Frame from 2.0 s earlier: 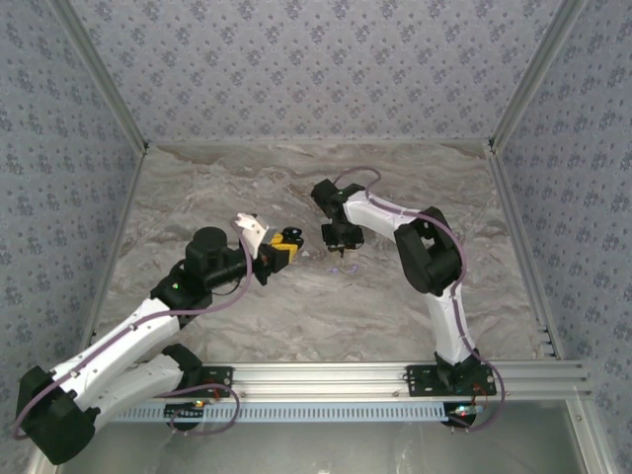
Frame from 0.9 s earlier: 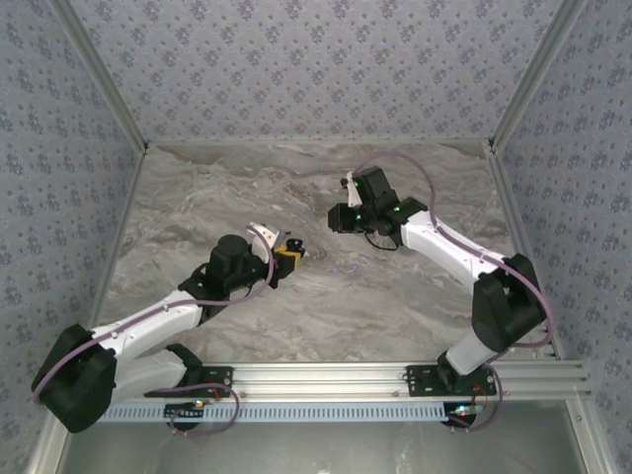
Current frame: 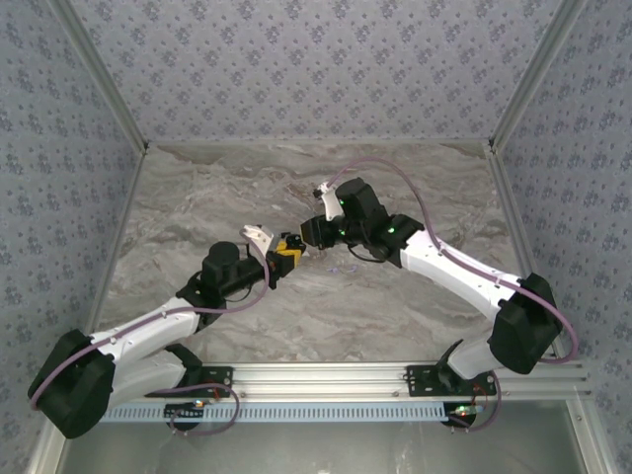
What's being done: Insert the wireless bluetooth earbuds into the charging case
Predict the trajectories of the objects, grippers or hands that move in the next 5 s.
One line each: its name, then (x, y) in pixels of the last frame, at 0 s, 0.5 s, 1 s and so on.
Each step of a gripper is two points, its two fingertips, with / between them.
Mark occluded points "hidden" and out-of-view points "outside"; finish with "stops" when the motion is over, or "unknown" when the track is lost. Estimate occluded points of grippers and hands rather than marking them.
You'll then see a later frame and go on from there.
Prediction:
black round charging case: (295, 243) (295, 243) (295, 240) (296, 240) (299, 234) (302, 229) stops
robot's left gripper: (294, 248)/(297, 251) (294, 249)/(298, 252) (296, 243)/(300, 246) (297, 244)/(301, 247) (300, 241)/(304, 243) (303, 234)/(306, 236) (306, 229)/(309, 232) stops
robot's right gripper: (302, 230)/(307, 229) (296, 231)/(302, 229) (293, 232)/(299, 229) (294, 231)/(299, 229) (298, 224)/(304, 222) (301, 213)/(307, 211) (302, 213)/(307, 211) (301, 214)/(307, 212) (301, 215)/(307, 212) (301, 217)/(307, 215) (299, 221)/(309, 217)

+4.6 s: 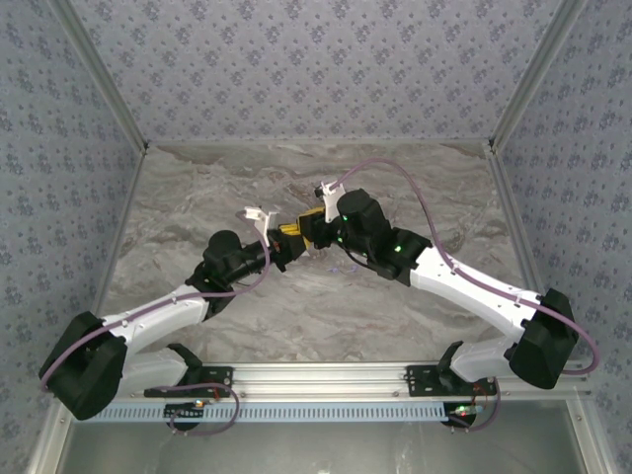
black round charging case: (304, 226) (305, 230) (306, 233) (305, 239) (298, 246) (292, 250) (288, 249) stops
robot's left gripper: (307, 230)/(310, 232) (307, 231)/(310, 234) (307, 234)/(310, 237) (304, 244)/(307, 248) (297, 252)/(299, 256) (288, 255)/(291, 260) (283, 255)/(287, 260) stops
robot's right gripper: (301, 218)/(307, 215) (299, 221)/(309, 217) (303, 222)/(319, 216) (333, 213)/(351, 210) (328, 223)/(344, 221) (295, 223)/(307, 222) (277, 225)/(290, 222) (280, 235)/(293, 231) (279, 236)/(292, 231) (278, 241)/(289, 236) (282, 241)/(288, 238)

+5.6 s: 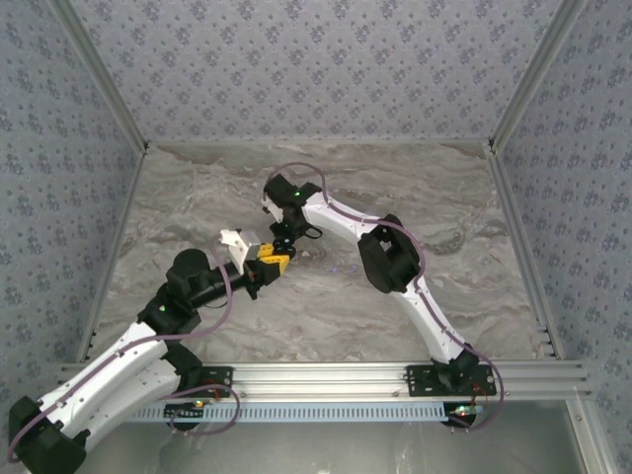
black round charging case: (284, 247) (284, 247) (286, 246) (287, 246) (287, 246) (287, 246) (287, 246) (287, 246) (287, 246) (292, 245) (300, 246)
robot's left gripper: (282, 252)/(286, 257) (282, 252)/(286, 257) (284, 252)/(288, 256) (286, 252)/(289, 256) (286, 252)/(289, 256) (286, 252)/(289, 256) (286, 252)/(289, 256) (286, 251)/(289, 256) (286, 252)/(289, 256) (289, 251)/(293, 254) (298, 251)/(302, 253)
robot's right gripper: (285, 240)/(288, 238) (297, 239)/(299, 238) (339, 249)/(342, 248) (345, 253)/(354, 250) (334, 238)/(349, 235) (337, 244)/(349, 241) (338, 246)/(348, 243) (339, 247)/(349, 244) (341, 248)/(348, 245) (342, 247)/(348, 246) (347, 240)/(353, 239)

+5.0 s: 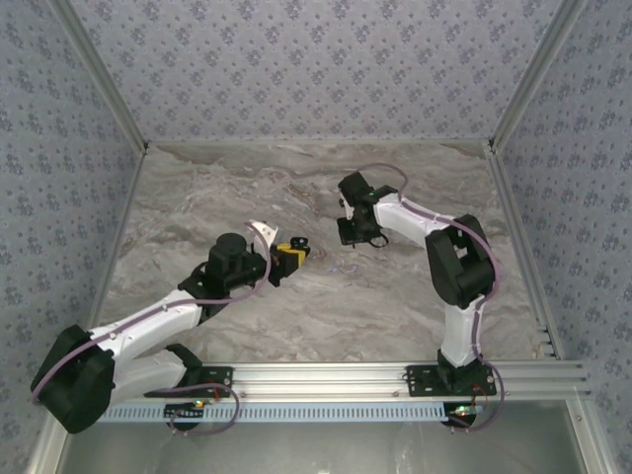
black round charging case: (300, 246) (303, 238) (304, 231) (305, 225) (303, 219) (302, 217) stops
robot's left gripper: (298, 251)/(302, 253) (301, 242)/(305, 244) (303, 235)/(306, 237) (305, 229)/(308, 232) (305, 223)/(308, 225) stops
robot's right gripper: (347, 240)/(353, 239) (335, 218)/(341, 217) (330, 200)/(335, 198) (312, 202)/(317, 200) (304, 205)/(309, 202) (302, 205)/(306, 202) (301, 205)/(306, 202) (299, 207)/(304, 204) (298, 208)/(303, 205) (297, 209)/(304, 205) (299, 213)/(308, 208)

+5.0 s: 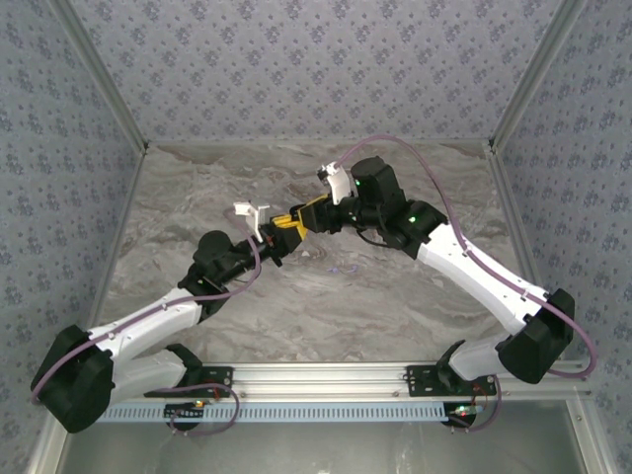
black round charging case: (300, 214) (302, 217) (305, 221) (307, 225) (308, 229) (308, 230) (307, 229) (306, 229) (306, 229) (308, 231) (310, 233)
robot's left gripper: (302, 220)/(305, 223) (303, 223)/(306, 226) (305, 227)/(308, 230) (306, 232)/(309, 235) (307, 234)/(310, 238) (307, 235)/(310, 238) (307, 234)/(310, 238) (304, 233)/(307, 237) (302, 232)/(306, 236) (303, 234)/(306, 237) (309, 238)/(311, 242)
robot's right gripper: (299, 213)/(308, 208) (299, 219)/(308, 213) (301, 220)/(314, 210) (308, 209)/(316, 203) (307, 215)/(314, 210) (307, 220)/(314, 215) (308, 222)/(316, 216) (309, 221)/(323, 212) (310, 221)/(326, 210) (327, 214)/(339, 208) (327, 218)/(331, 216)

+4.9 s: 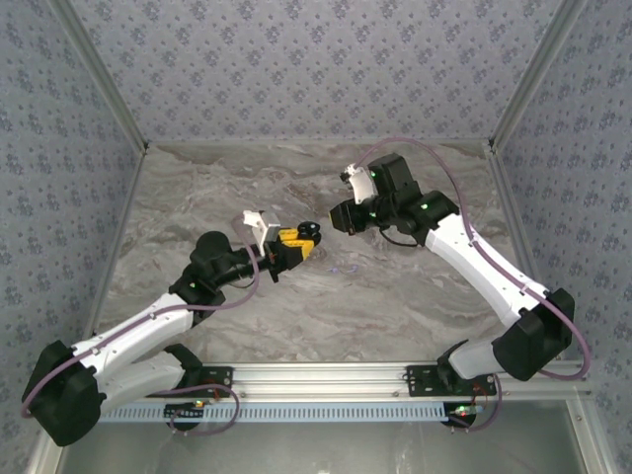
black round charging case: (309, 233) (312, 235) (313, 230) (312, 224) (311, 210) (316, 202) (320, 202) stops
robot's left gripper: (308, 238)/(310, 242) (311, 239)/(314, 243) (311, 237)/(313, 242) (311, 228)/(314, 231) (309, 215)/(314, 216) (314, 205)/(319, 204) (317, 206)/(321, 205) (318, 204)/(327, 201) (303, 204)/(321, 201) (272, 209)/(293, 209) (260, 243)/(282, 243)
robot's right gripper: (331, 218)/(335, 216) (319, 220)/(322, 219) (317, 222)/(320, 221) (340, 210)/(344, 209) (374, 228)/(380, 228) (384, 253)/(391, 253) (385, 259)/(393, 259) (387, 260)/(395, 260) (386, 260)/(402, 260) (384, 247)/(406, 247) (368, 227)/(391, 226)

